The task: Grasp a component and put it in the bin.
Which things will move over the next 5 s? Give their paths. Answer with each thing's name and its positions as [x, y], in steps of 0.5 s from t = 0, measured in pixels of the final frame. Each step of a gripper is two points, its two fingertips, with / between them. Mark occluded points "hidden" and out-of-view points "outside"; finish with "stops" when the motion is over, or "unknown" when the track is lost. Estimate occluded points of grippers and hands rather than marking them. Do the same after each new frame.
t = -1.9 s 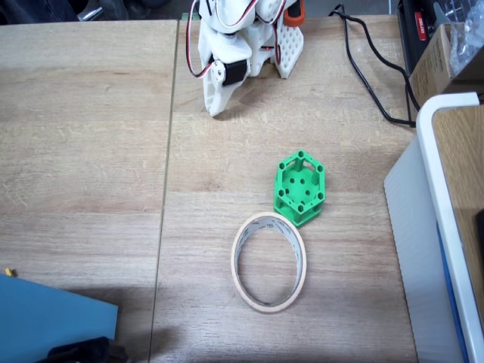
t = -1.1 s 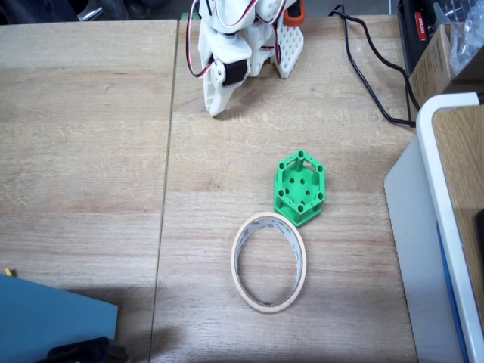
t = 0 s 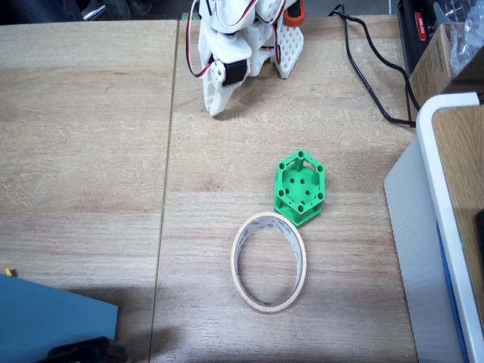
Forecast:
gripper: [207, 106]/[207, 106] [186, 90]/[186, 90] [216, 116]/[217, 116] [236, 143]/[246, 146] [265, 169]/[284, 169] [274, 192]/[292, 192] [295, 190]/[313, 187] [298, 170]/[316, 167] [276, 173]/[294, 172] [272, 164]/[289, 164] [271, 164]/[287, 164]

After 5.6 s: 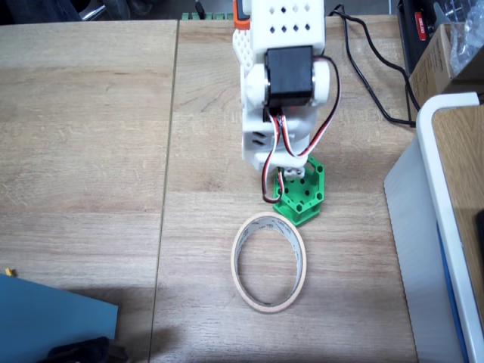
green hexagonal component: [299, 188] [295, 195] [294, 200] [296, 205] [298, 212] [300, 219] [276, 228] [263, 241] [263, 268] stops
gripper: [271, 168]/[287, 168] [273, 187]/[279, 187] [274, 196]/[274, 196] [301, 178]/[301, 178] [328, 178]/[328, 178] [330, 190]/[330, 190] [275, 200]/[275, 200] [266, 205]/[266, 205] [267, 227]/[267, 227] [267, 228]/[267, 228] [267, 229]/[280, 234]

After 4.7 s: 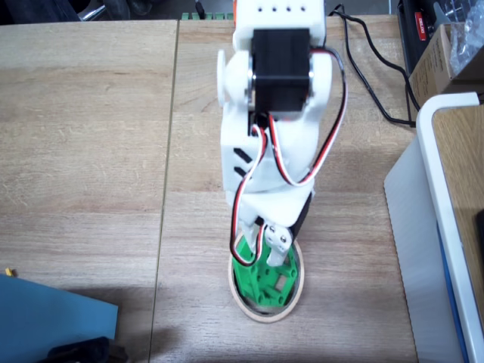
gripper: [267, 229]/[272, 231] [267, 231]/[281, 237] [268, 222]/[278, 225] [209, 173]/[209, 173] [183, 120]/[183, 120] [175, 100]/[175, 100] [175, 96]/[175, 96] [181, 97]/[181, 97] [185, 98]/[185, 98] [200, 92]/[200, 93] [200, 92]/[200, 93]

